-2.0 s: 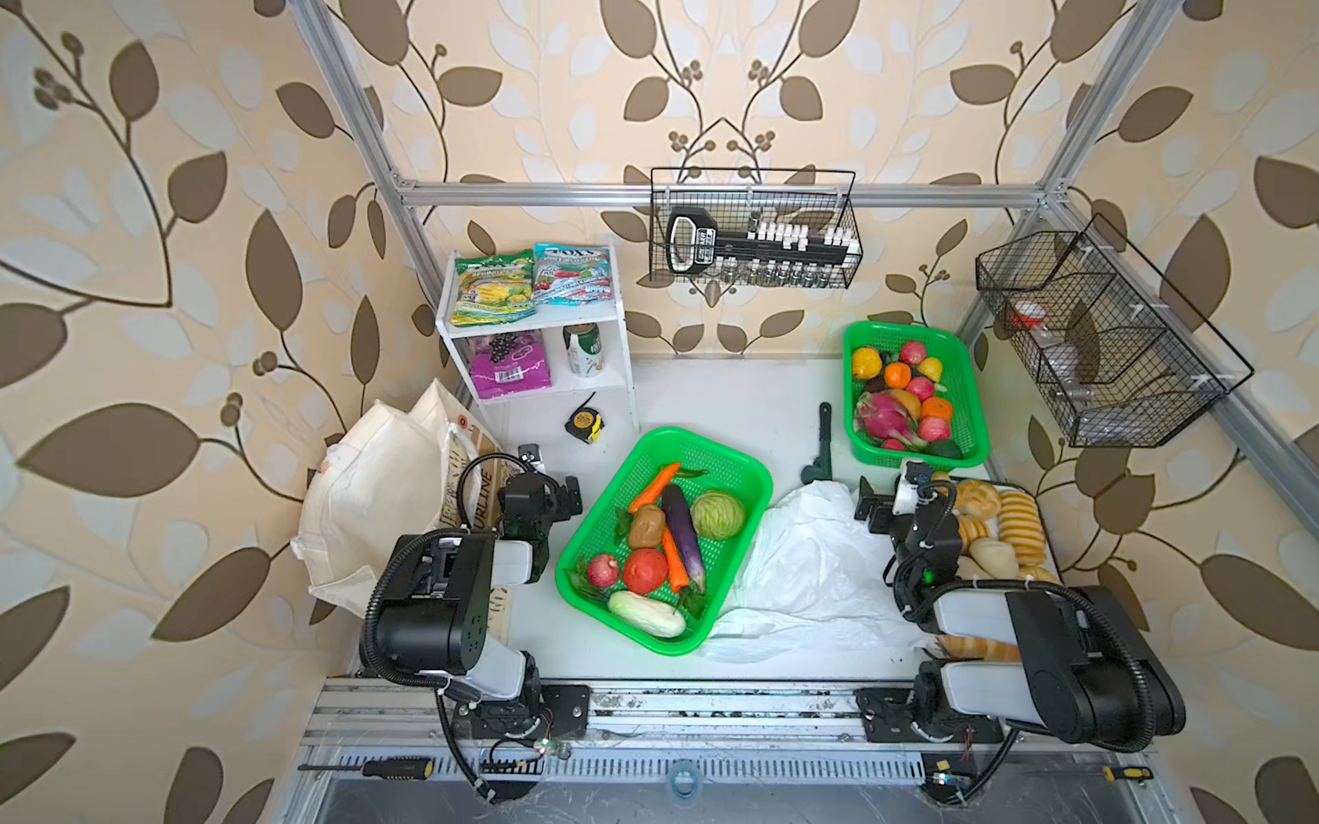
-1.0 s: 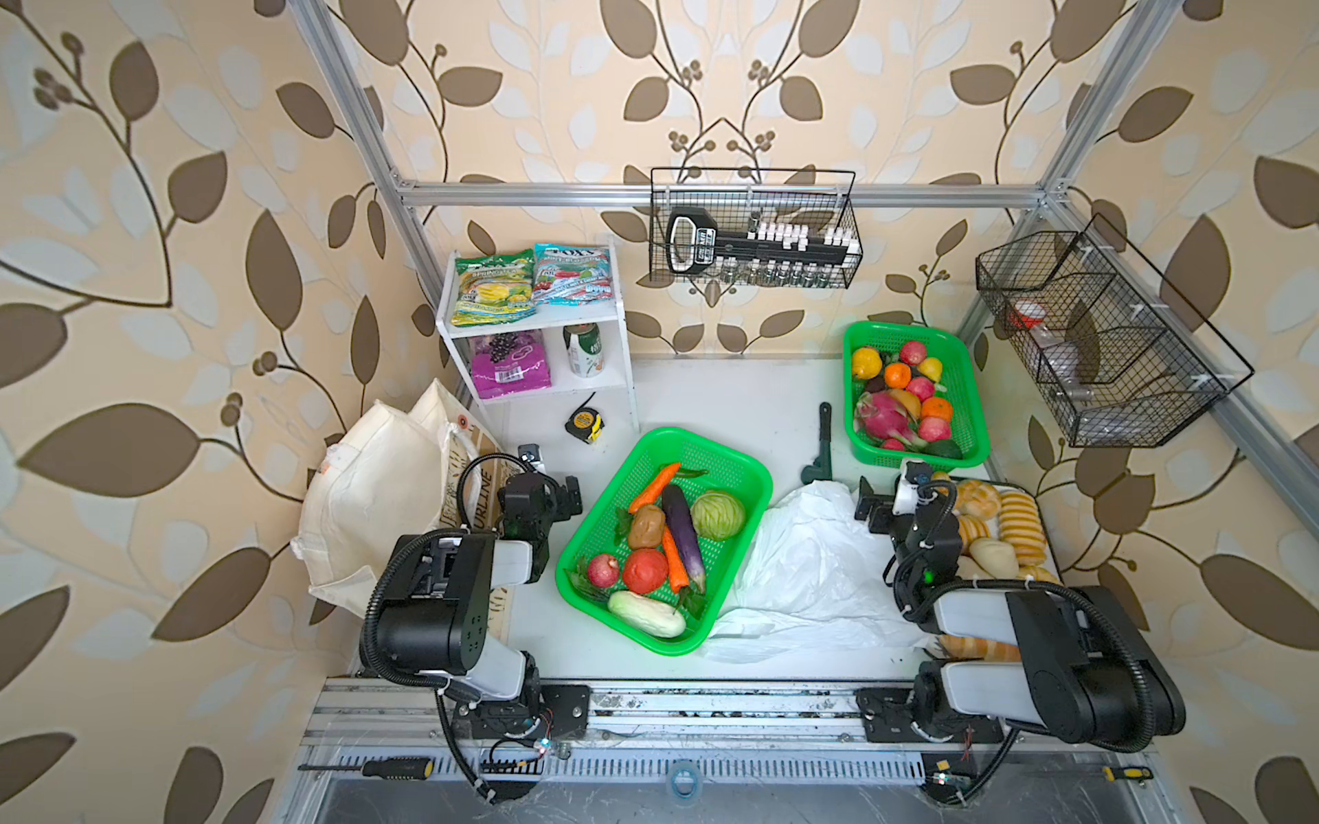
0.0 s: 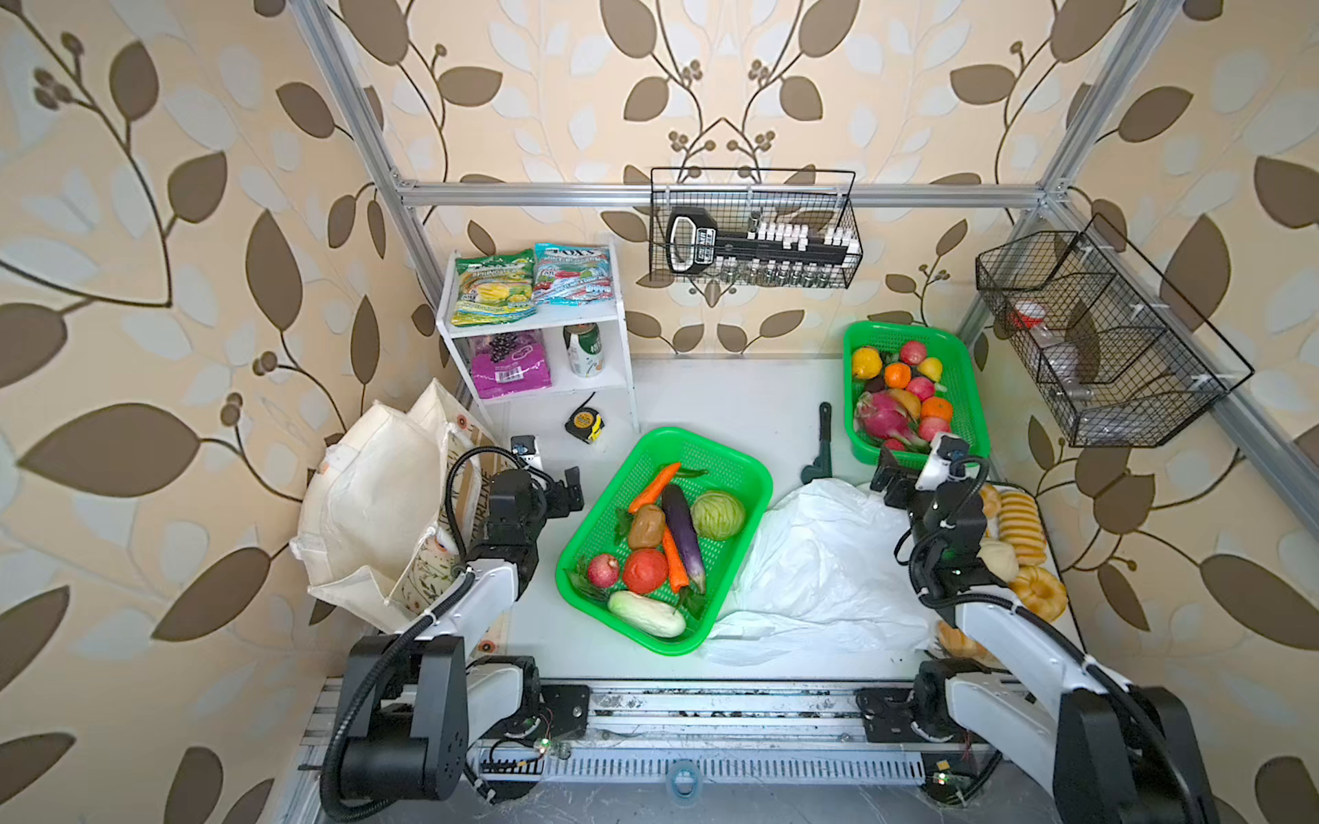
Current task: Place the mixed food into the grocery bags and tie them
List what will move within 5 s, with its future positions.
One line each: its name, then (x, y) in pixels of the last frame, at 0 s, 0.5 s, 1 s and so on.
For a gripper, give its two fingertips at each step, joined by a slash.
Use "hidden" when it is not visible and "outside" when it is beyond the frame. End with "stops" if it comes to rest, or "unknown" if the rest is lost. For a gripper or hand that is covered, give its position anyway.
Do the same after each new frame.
green basket of vegetables: (664, 540) (664, 540) (664, 540) (662, 538) (667, 525) (690, 493) (707, 455) (720, 413) (726, 400) stops
cream canvas tote bag: (408, 521) (408, 521) (408, 521) (408, 521) (408, 521) (408, 521) (408, 521) (408, 521) (411, 523) (424, 529) (449, 538)
robot's left gripper: (525, 475)/(574, 471) (539, 451)/(585, 439) (566, 456)/(606, 444) (576, 496)/(624, 492) (568, 507)/(618, 501) (567, 506)/(618, 500) (561, 501)/(612, 495) (482, 467)/(550, 461) (405, 470)/(477, 455) (428, 487)/(481, 463) (509, 492)/(510, 491)
robot's right gripper: (885, 450)/(940, 461) (799, 483)/(826, 490) (739, 569)/(762, 567) (723, 580)/(739, 580) (729, 546)/(734, 549) (755, 494)/(758, 496) (784, 467)/(787, 469) (786, 413)/(789, 415) (789, 402)/(793, 404) (794, 382)/(816, 394) (795, 428)/(817, 437)

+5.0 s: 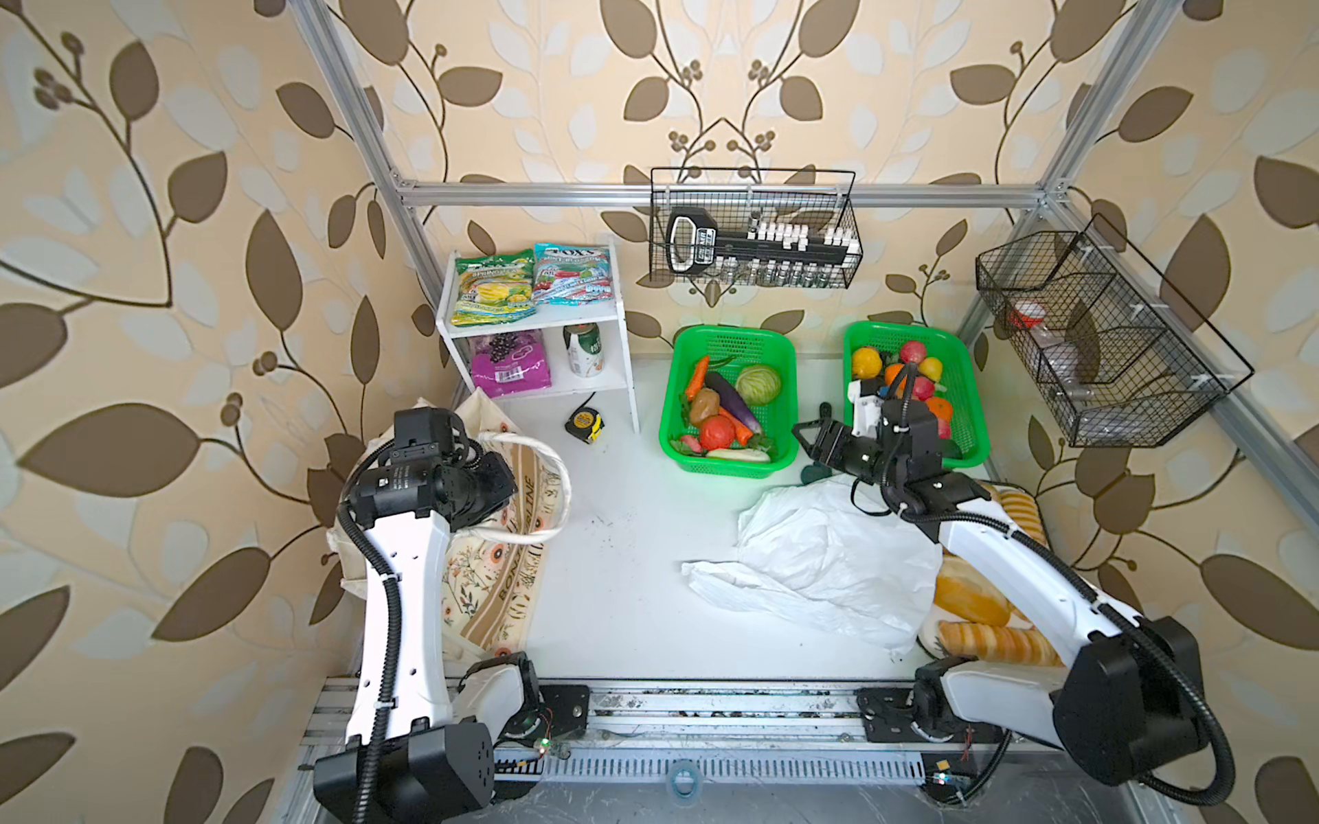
cream canvas tote bag: (449, 538) (554, 534) (629, 526) (630, 521) (629, 521) (656, 521) (671, 524) stops
robot's left gripper: (509, 492)/(510, 491) (611, 512)/(612, 512) (699, 484)/(712, 480) (662, 443)/(706, 439) (500, 449)/(562, 429) (589, 474)/(593, 472) (605, 479)/(606, 479) (598, 501)/(632, 480) (533, 415)/(592, 402) (534, 388)/(583, 385) (554, 378)/(596, 379)
robot's right gripper: (795, 428)/(817, 437) (773, 467)/(793, 476) (773, 468)/(794, 480) (762, 455)/(783, 465) (674, 471)/(708, 474) (733, 463)/(734, 463) (751, 448)/(752, 448) (724, 455)/(745, 450) (767, 447)/(804, 442) (793, 452)/(825, 441) (786, 449)/(819, 441)

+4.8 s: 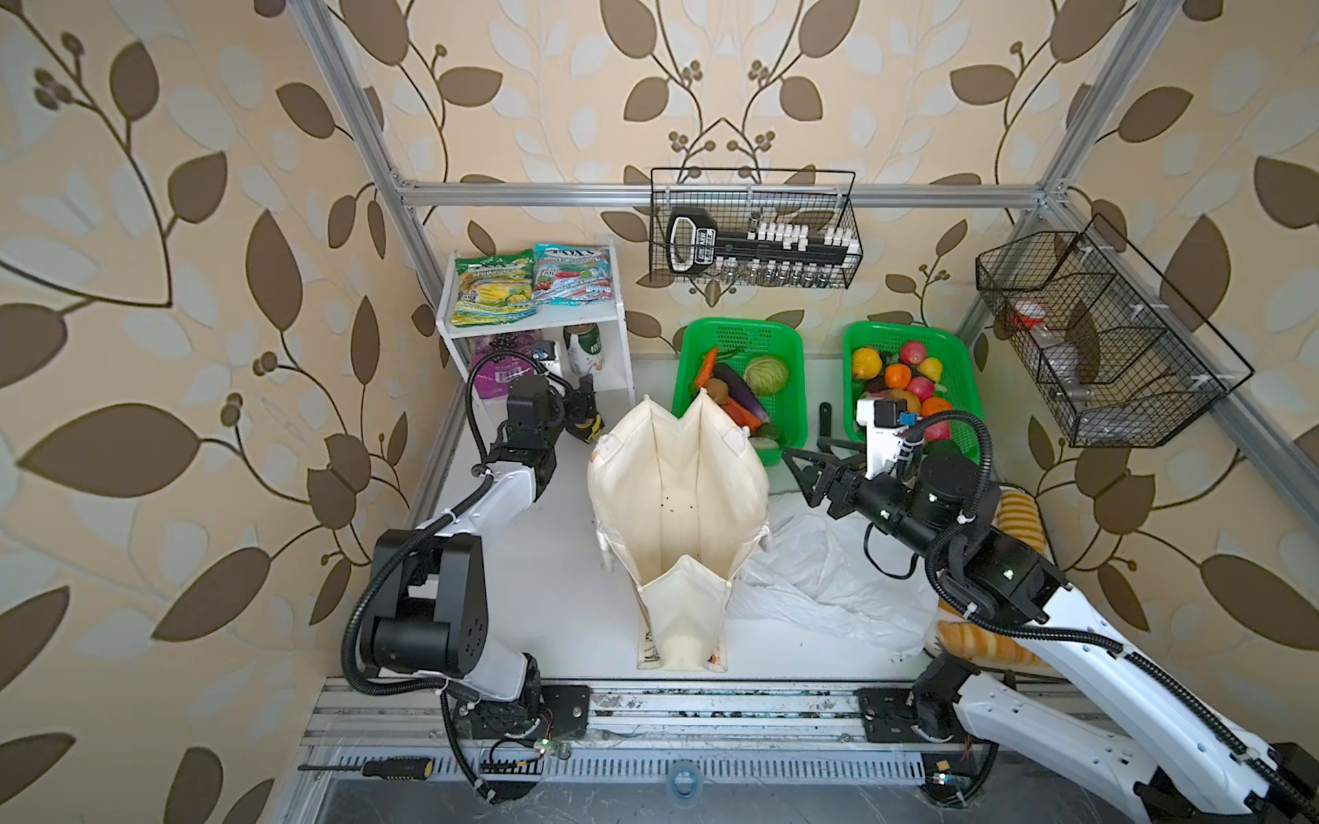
green and white drink can: (583, 348) (583, 348) (583, 348) (583, 348) (583, 348) (583, 350) (587, 373) (552, 379) (593, 409) (649, 445) (658, 466)
robot's left gripper: (548, 378)/(590, 378) (557, 374)/(603, 375) (559, 363)/(605, 364) (561, 351)/(606, 353) (567, 349)/(607, 352) (576, 353)/(607, 357) (576, 377)/(608, 382) (541, 388)/(580, 392) (574, 398)/(610, 420) (643, 450)/(667, 485) (661, 469)/(681, 508)
robot's right gripper: (786, 451)/(818, 442) (790, 446)/(824, 438) (792, 444)/(828, 437) (793, 444)/(828, 437) (791, 445)/(827, 439) (789, 445)/(825, 440) (789, 447)/(824, 442) (775, 433)/(807, 424) (735, 430)/(760, 410) (684, 450)/(710, 413) (658, 463)/(684, 426)

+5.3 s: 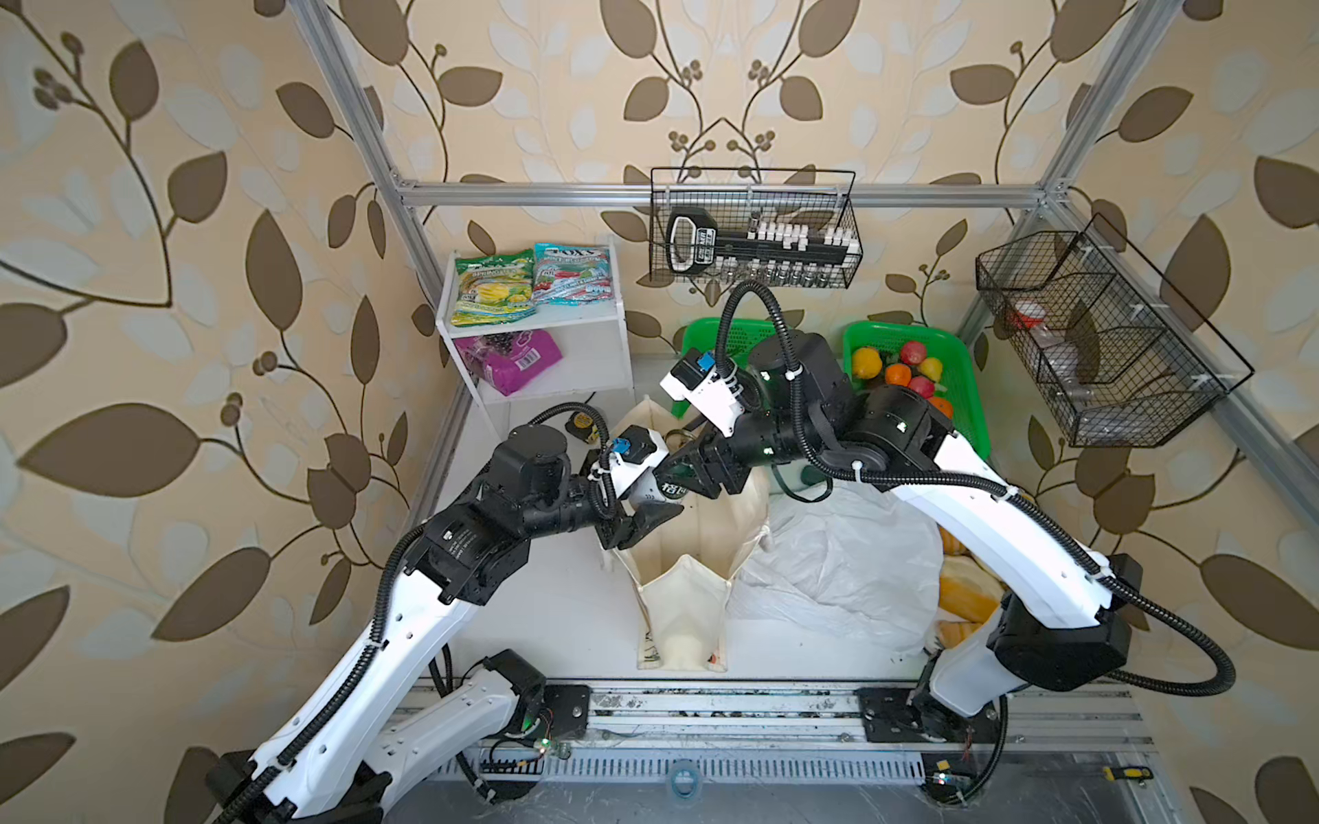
robot's left gripper: (660, 467)/(680, 506) (643, 451)/(675, 504) (562, 445)/(624, 456) (583, 483)/(615, 481) (604, 491)/(605, 491) (610, 493)/(611, 493) (613, 493)/(613, 493) (613, 493)/(613, 493) (614, 493)/(614, 493) (615, 491)/(616, 491) (598, 466)/(647, 464)
robot's right gripper: (658, 472)/(677, 442) (665, 474)/(685, 447) (671, 468)/(697, 446) (648, 485)/(675, 466) (654, 498)/(681, 484) (657, 489)/(685, 478) (658, 494)/(686, 483) (658, 495)/(686, 483) (648, 482)/(686, 466) (645, 468)/(685, 451) (684, 433)/(720, 418)

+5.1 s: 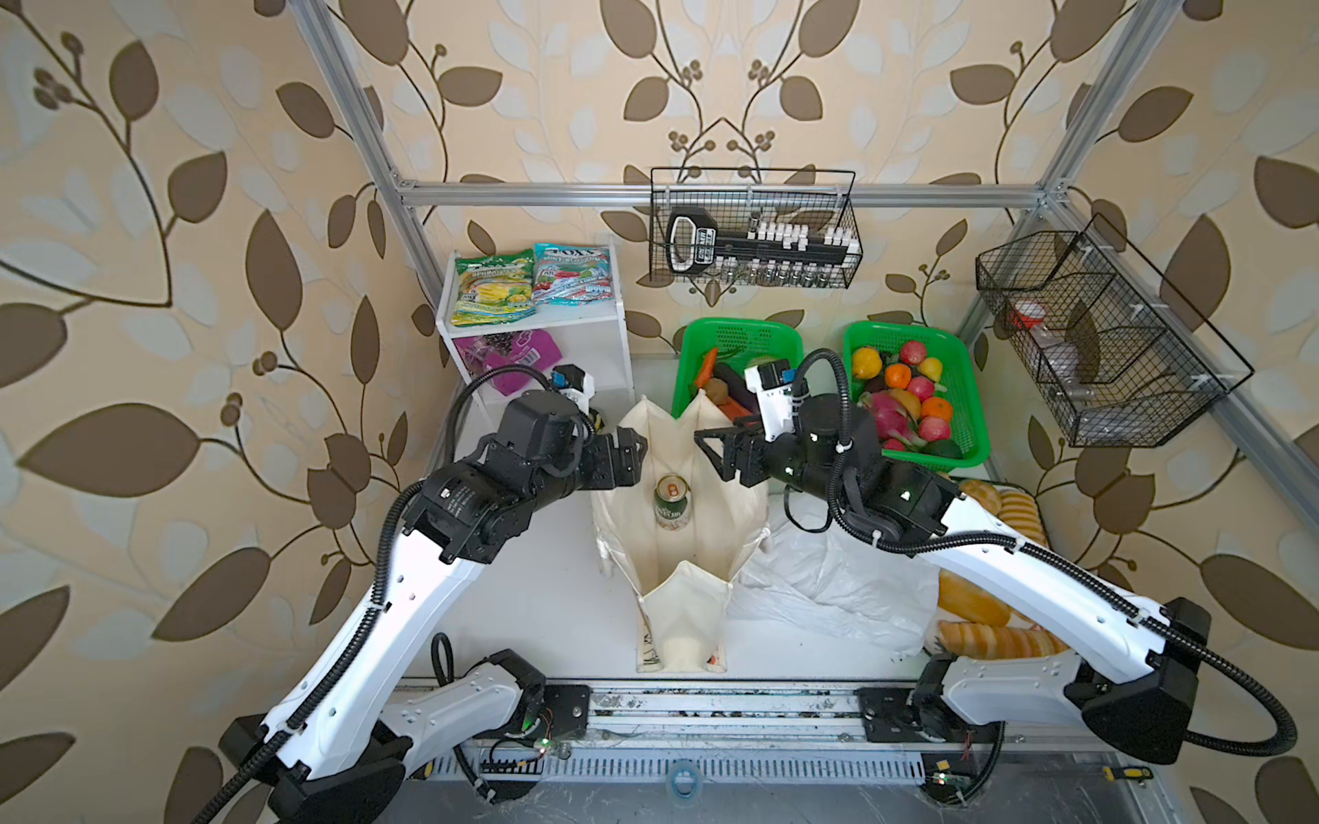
robot's left gripper: (589, 447)/(644, 445) (478, 434)/(527, 408) (497, 405)/(540, 391) (504, 387)/(540, 380) (521, 372)/(532, 370) (547, 386)/(548, 386) (528, 406)/(562, 397) (521, 411)/(546, 384) (520, 425)/(541, 387) (522, 406)/(536, 370) (529, 394)/(533, 380)
robot's right gripper: (697, 435)/(733, 422) (735, 449)/(771, 441) (756, 459)/(792, 452) (759, 461)/(796, 455) (758, 462)/(794, 456) (756, 465)/(792, 461) (752, 469)/(788, 465) (754, 470)/(790, 466) (755, 471)/(790, 468) stops

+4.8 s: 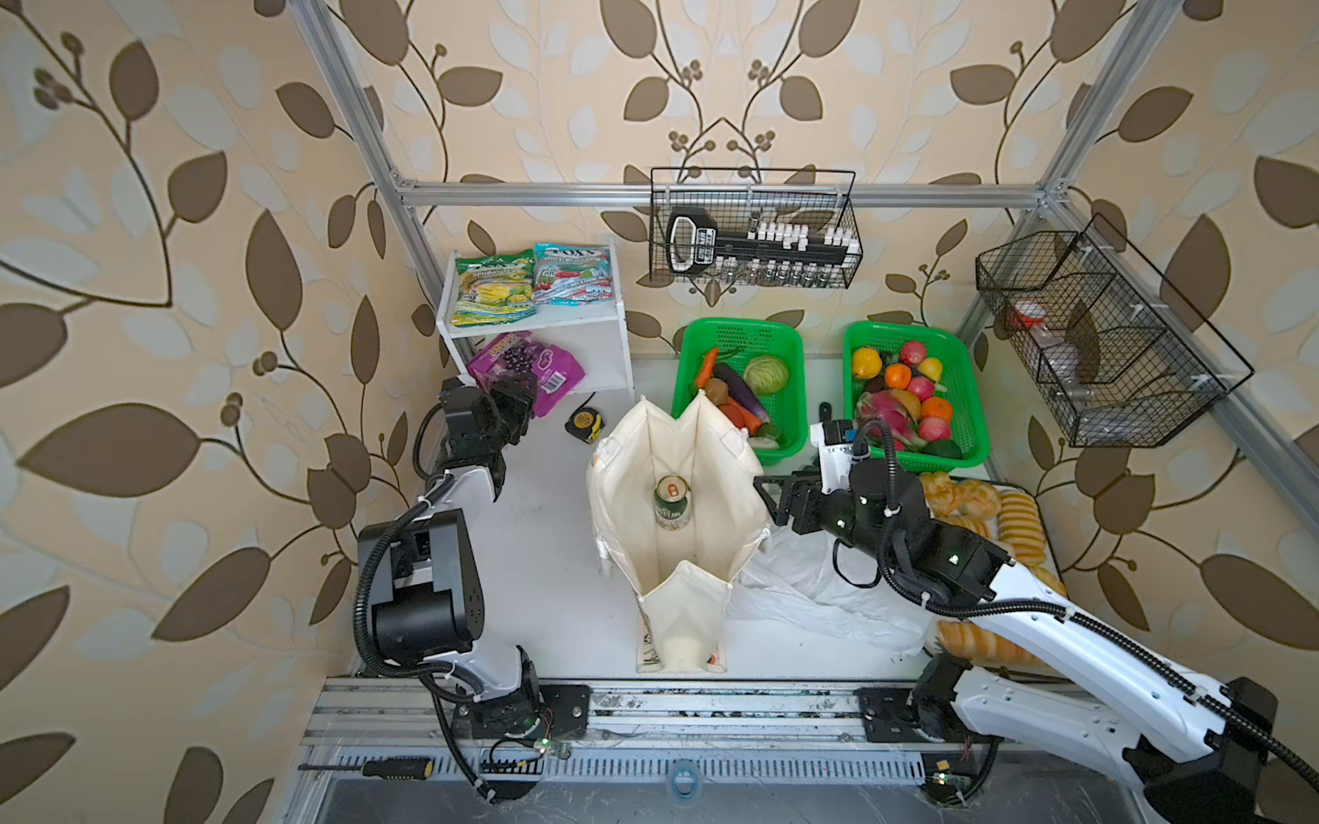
purple snack packet: (525, 371) (532, 385) (532, 393) (584, 429) (637, 465) (657, 493) (669, 520) (686, 539) (688, 551) (687, 556) (676, 554)
robot's left gripper: (527, 398)/(533, 377) (532, 401)/(535, 391) (531, 408)/(537, 399) (542, 402)/(552, 398) (633, 472)/(645, 475) (648, 517)/(660, 524) (659, 531)/(673, 536) (680, 544)/(694, 547) (682, 563)/(695, 565) (681, 569)/(696, 572) (678, 556)/(708, 566)
robot's right gripper: (757, 480)/(792, 476) (759, 481)/(794, 477) (765, 476)/(800, 473) (757, 469)/(789, 470) (739, 472)/(768, 472) (728, 490)/(759, 489) (736, 496)/(745, 496) stops

